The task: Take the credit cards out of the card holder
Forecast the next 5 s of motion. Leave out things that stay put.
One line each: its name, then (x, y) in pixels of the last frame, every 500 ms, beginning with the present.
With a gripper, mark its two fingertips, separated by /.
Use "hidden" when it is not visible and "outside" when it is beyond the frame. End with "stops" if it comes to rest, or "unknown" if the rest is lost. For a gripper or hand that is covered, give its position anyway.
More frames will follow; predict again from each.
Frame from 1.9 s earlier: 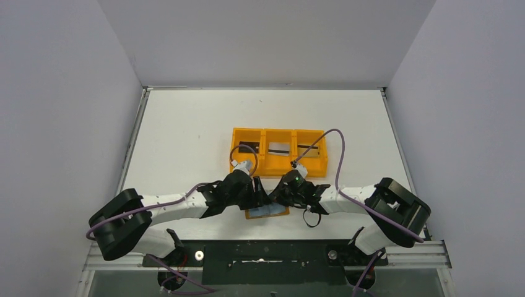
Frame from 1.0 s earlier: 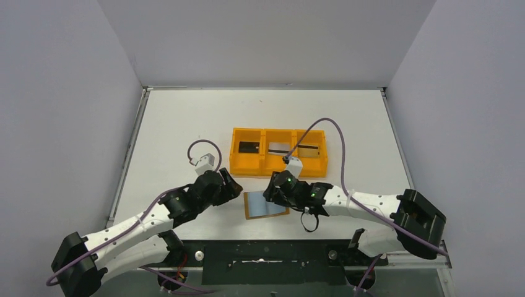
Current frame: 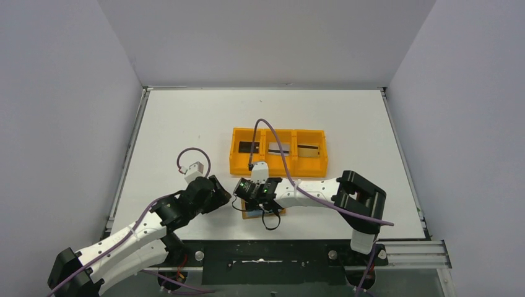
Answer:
robot's left gripper: (219, 201)/(230, 195) (228, 199)/(239, 195) (248, 201)/(258, 197) (258, 198)/(267, 194) (260, 197)/(269, 193) (264, 198)/(272, 194) (270, 199)/(278, 195) (282, 198)/(290, 195) (266, 192)/(276, 189) (227, 191)/(238, 185) (223, 195)/(235, 187)
robot's right gripper: (252, 203)/(261, 202) (258, 202)/(261, 202) (261, 202)/(264, 203) (264, 202)/(266, 203) (264, 201)/(269, 204) (267, 201)/(274, 204) (274, 200)/(283, 204) (289, 198)/(291, 200) (278, 201)/(284, 203) (257, 198)/(273, 200) (260, 201)/(271, 202)

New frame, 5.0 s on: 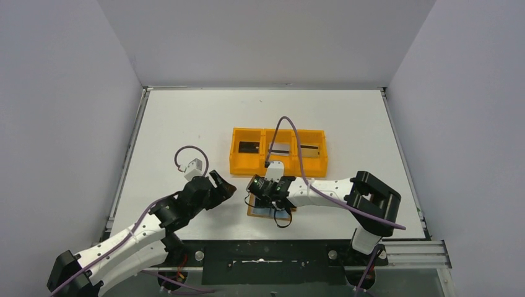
robot's left gripper: (223, 195)/(235, 188) (235, 196)/(246, 190) (256, 189)/(267, 186) (266, 185)/(277, 182) (267, 188)/(277, 186) (272, 189)/(280, 188) (277, 191)/(284, 189) (281, 200)/(287, 198) (262, 181)/(271, 179) (233, 195)/(244, 190) (216, 198)/(227, 190)
robot's right gripper: (261, 201)/(270, 202) (265, 201)/(269, 201) (267, 201)/(270, 202) (269, 201)/(271, 202) (269, 200)/(271, 202) (267, 199)/(272, 202) (273, 200)/(281, 203) (288, 199)/(292, 201) (285, 197)/(289, 199) (272, 193)/(280, 197) (258, 194)/(270, 196)

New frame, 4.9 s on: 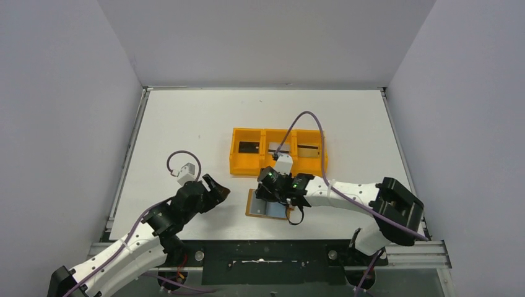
robot's left gripper: (217, 197)/(228, 190) (213, 199)/(224, 191) (213, 200)/(225, 192) (221, 199)/(232, 192) (237, 197)/(248, 191) (249, 200)/(258, 196) (260, 202)/(267, 199) (262, 202)/(268, 200) (258, 201)/(266, 198) (265, 203)/(266, 203) (265, 203)/(265, 203)
robot's right gripper: (258, 193)/(270, 195) (256, 200)/(265, 200) (259, 199)/(260, 199) (261, 201)/(261, 201) (267, 201)/(267, 201) (268, 200)/(268, 200) (269, 200)/(269, 200) (269, 200)/(269, 200) (270, 200)/(270, 200) (270, 200)/(270, 200) (270, 195)/(280, 199)

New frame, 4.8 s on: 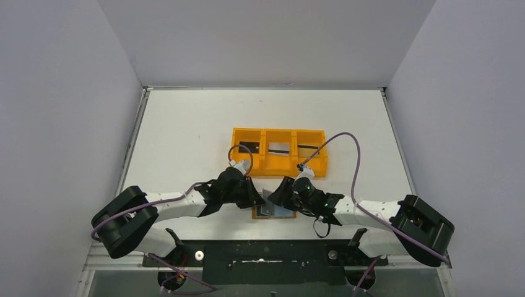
orange card holder: (274, 205) (265, 203) (263, 201) (264, 200) (264, 200) (264, 200) (264, 200) (259, 201) (252, 204) stops
black credit card: hidden hidden hidden hidden (272, 200) (272, 200) (272, 200) (267, 201) (258, 204) stops
robot's left gripper: (266, 203)/(266, 203) (258, 202)/(258, 202) (258, 196)/(258, 196) (269, 198)/(274, 198) (256, 197)/(266, 196) (226, 191)/(241, 184) (223, 195)/(237, 187) (224, 195)/(237, 188) (233, 197)/(243, 193) (247, 202)/(256, 200) (249, 204)/(255, 202)
robot's right gripper: (269, 198)/(276, 201) (273, 191)/(285, 196) (276, 190)/(288, 196) (285, 188)/(297, 195) (289, 187)/(300, 194) (278, 188)/(291, 196) (272, 189)/(280, 191) (274, 195)/(278, 196) (263, 198)/(267, 198) stops

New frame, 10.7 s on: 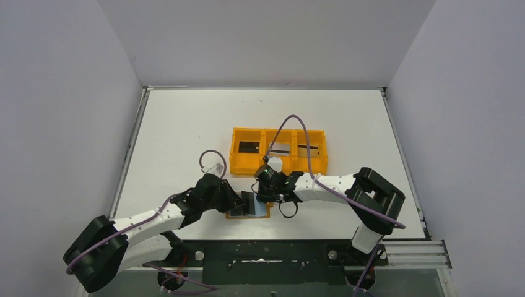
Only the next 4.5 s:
black credit card: (248, 203) (239, 199) (231, 193) (225, 188) (227, 187) (235, 183) (240, 180) (243, 177) (244, 177) (247, 176)
robot's left gripper: (245, 203)/(245, 202) (240, 201)/(240, 201) (233, 189)/(233, 189) (220, 189)/(220, 189) (223, 190)/(223, 190) (234, 182)/(234, 182) (238, 180)/(238, 180) (239, 179)/(239, 179) (239, 179)/(239, 179) (233, 181)/(238, 178)
robot's right gripper: (257, 198)/(258, 198) (258, 197)/(258, 197) (258, 194)/(261, 194) (244, 195)/(245, 195) (249, 192)/(253, 192) (260, 177)/(271, 179) (248, 175)/(254, 175) (244, 175)/(246, 175) (246, 176)/(246, 176) (250, 174)/(250, 174)

